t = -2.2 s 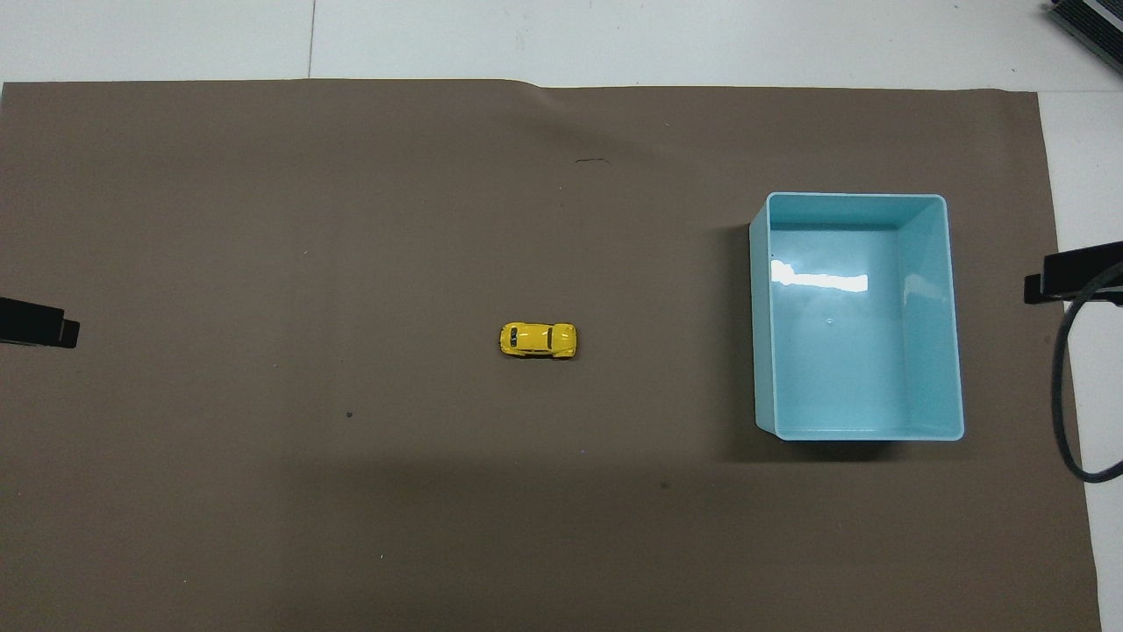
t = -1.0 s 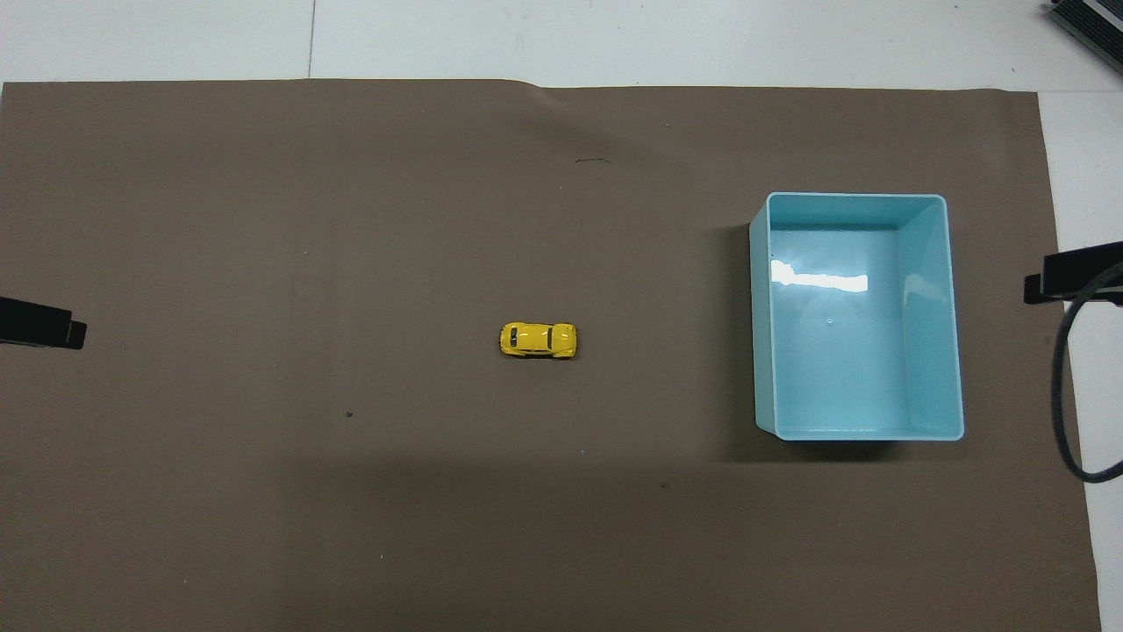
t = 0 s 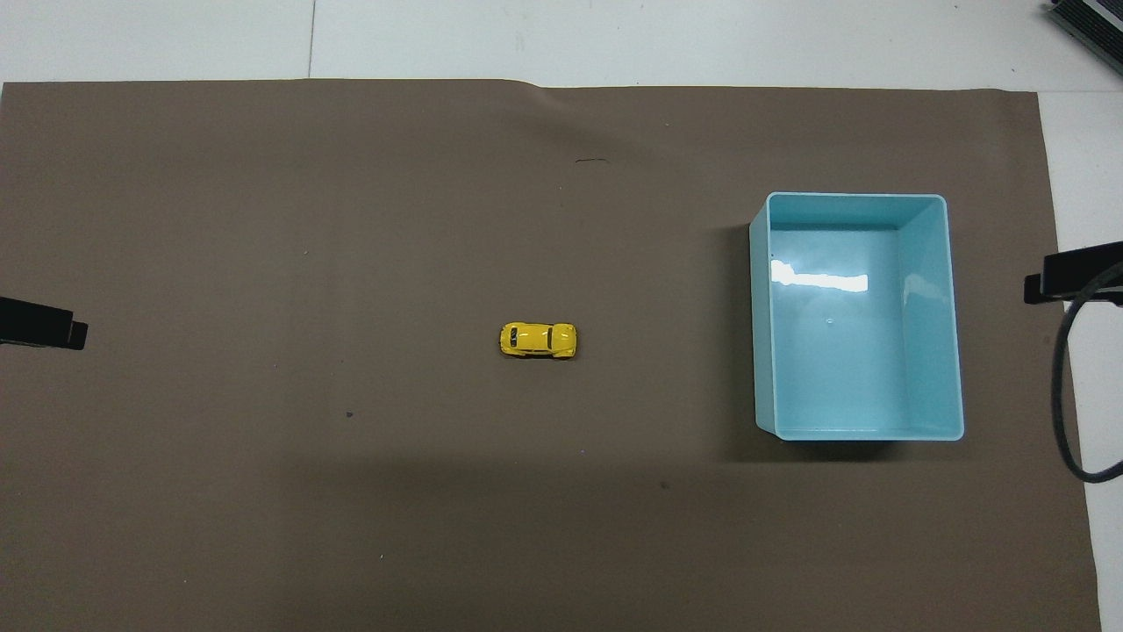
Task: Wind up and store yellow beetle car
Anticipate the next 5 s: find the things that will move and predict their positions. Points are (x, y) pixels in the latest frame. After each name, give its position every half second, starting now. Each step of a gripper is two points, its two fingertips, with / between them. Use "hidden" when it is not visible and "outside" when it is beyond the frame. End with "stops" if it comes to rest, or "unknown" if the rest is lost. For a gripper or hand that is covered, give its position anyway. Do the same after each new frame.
robot's left gripper: (70, 335)/outside (70, 335)/outside (74, 336)/outside (139, 338)/(35, 348) (255, 309)/(167, 345) (271, 292)/(205, 358) (288, 269)/(265, 353) (379, 268)/(381, 348) (484, 308)/(493, 379) (519, 314)/(528, 380) (531, 299)/(540, 361)

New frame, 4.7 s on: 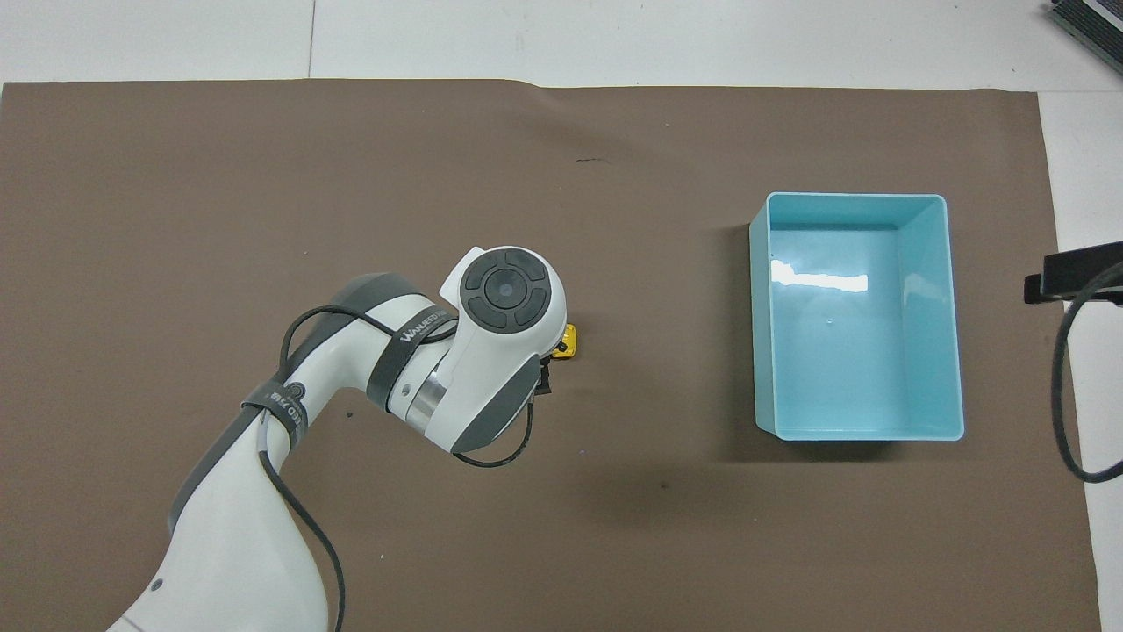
yellow beetle toy car: (539, 341) (539, 341) (539, 341) (539, 340) (540, 339) (536, 339) (520, 337) (489, 335) (452, 332) (450, 331) (583, 327)
robot's left gripper: (528, 304)/(537, 367) (531, 300)/(541, 361) (527, 308)/(537, 368) (528, 315)/(535, 359) (530, 323)/(535, 349) (527, 322)/(530, 349) (510, 322)/(513, 349) (477, 320)/(481, 347) (438, 317)/(441, 343) (427, 316)/(430, 346) (388, 284)/(392, 349)

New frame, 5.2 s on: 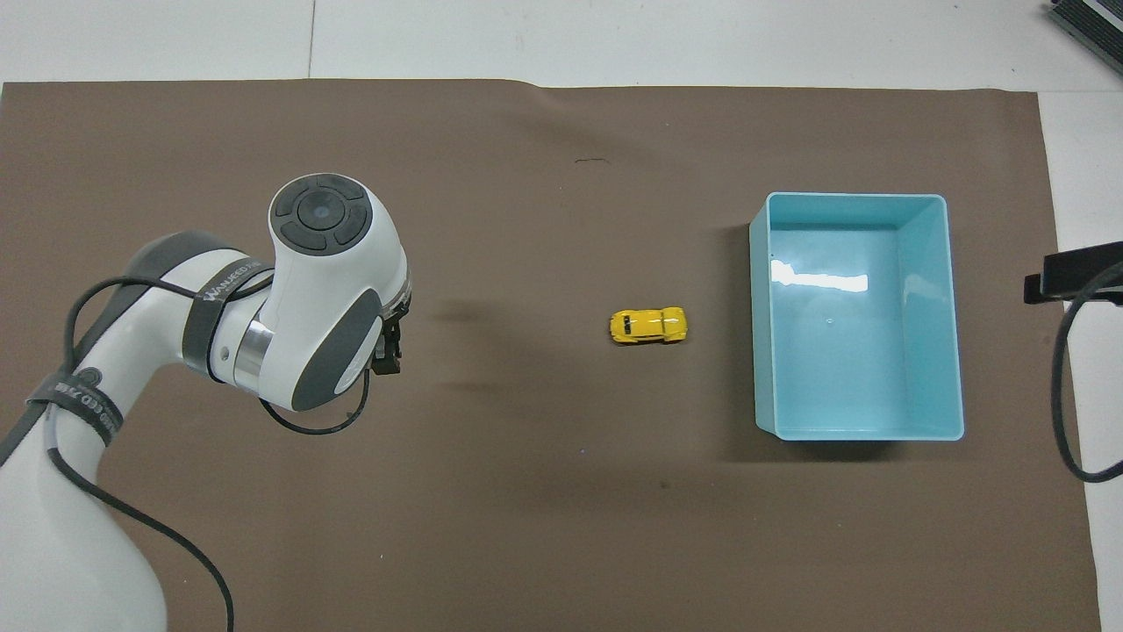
yellow beetle toy car: (648, 325) (709, 318) (718, 318) (718, 318) (718, 318) (718, 318) (718, 318) (718, 318) (718, 318) hidden hidden
robot's left gripper: (387, 285)/(390, 351) (388, 283)/(388, 349) (353, 237)/(341, 308) (264, 225)/(225, 300) (229, 238)/(152, 285) (162, 274)/(65, 283) (114, 291)/(5, 294) (113, 292)/(3, 296) (94, 298)/outside (78, 314)/outside (88, 314)/outside
robot's right gripper: outside/(1033, 296) outside/(1033, 296) outside/(1033, 296) outside/(1031, 299) (1119, 256)/(1023, 311) (973, 212)/(923, 295) (850, 212)/(837, 289) (784, 204)/(776, 275) (762, 203)/(757, 273) (719, 208)/(718, 278) (671, 245)/(674, 309)

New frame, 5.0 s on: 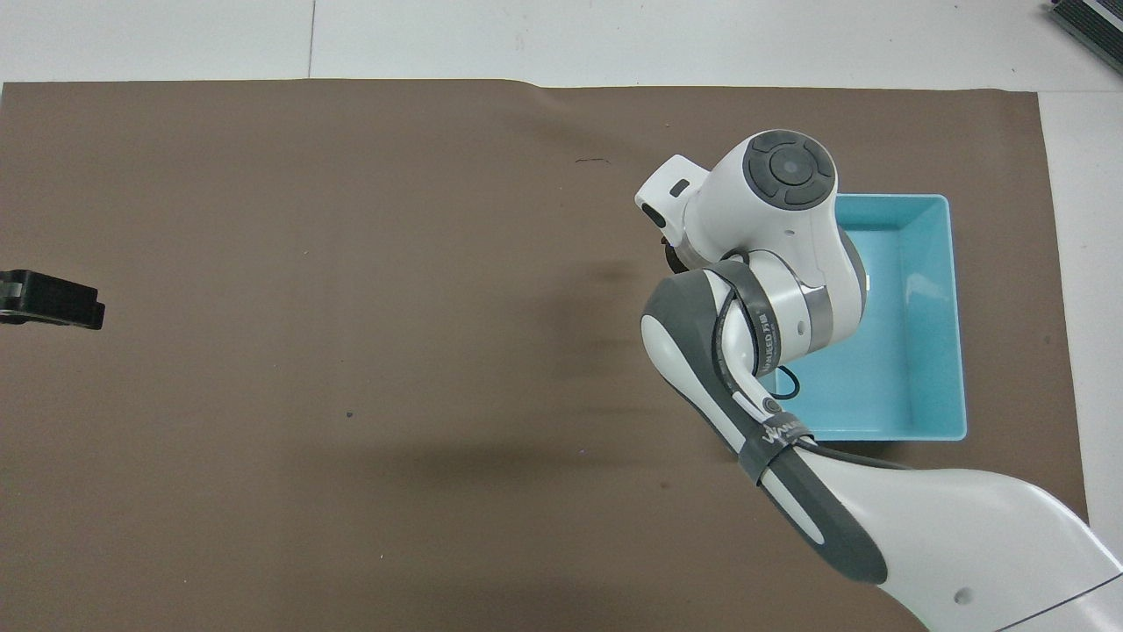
yellow beetle toy car: hidden hidden (718, 318) (718, 318) (711, 315) (712, 291) (757, 285) (827, 302) (864, 327) (870, 332) (856, 332)
robot's right gripper: (669, 245)/(673, 308) (688, 273)/(691, 332) (699, 302)/(703, 361) (707, 301)/(710, 354) (715, 304)/(717, 332) (714, 275)/(716, 305) (760, 269)/(762, 302) (836, 288)/(838, 321) (879, 317)/(881, 349) (870, 318)/(873, 350) (855, 319)/(858, 348)

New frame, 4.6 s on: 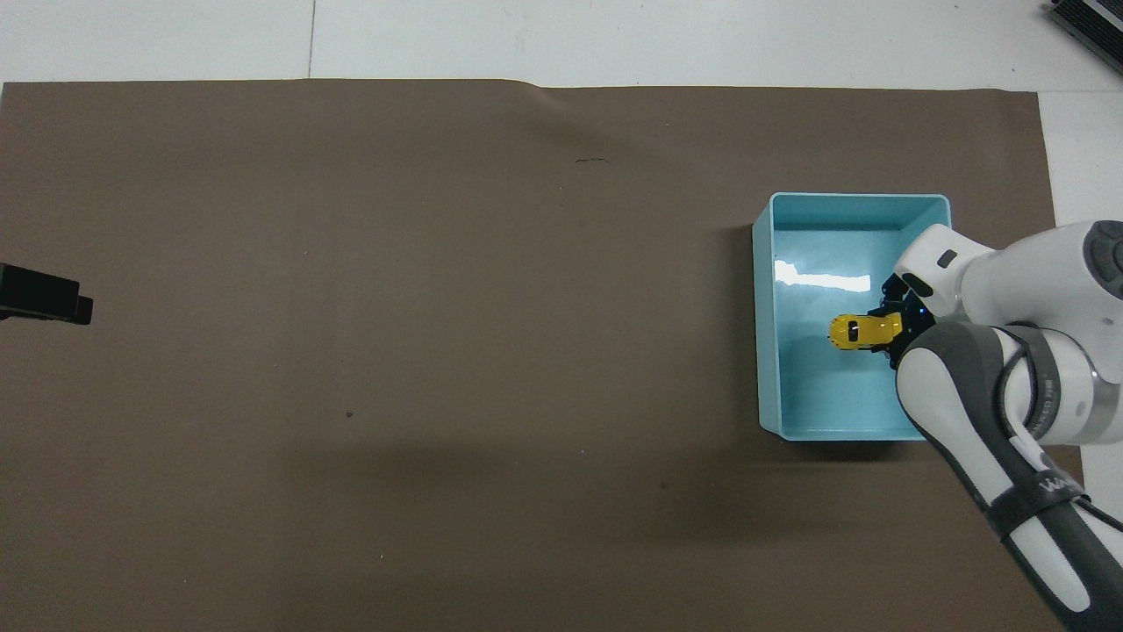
yellow beetle toy car: (870, 332) (852, 332) (837, 332) stops
robot's right gripper: (872, 318)/(875, 349) (849, 320)/(852, 348) (840, 319)/(843, 347) (838, 310)/(844, 357) (845, 289)/(854, 350) (859, 274)/(871, 339) (889, 260)/(900, 332) (921, 265)/(923, 347) (969, 279)/(937, 359) (997, 302)/(927, 355) (1032, 329)/(938, 348)

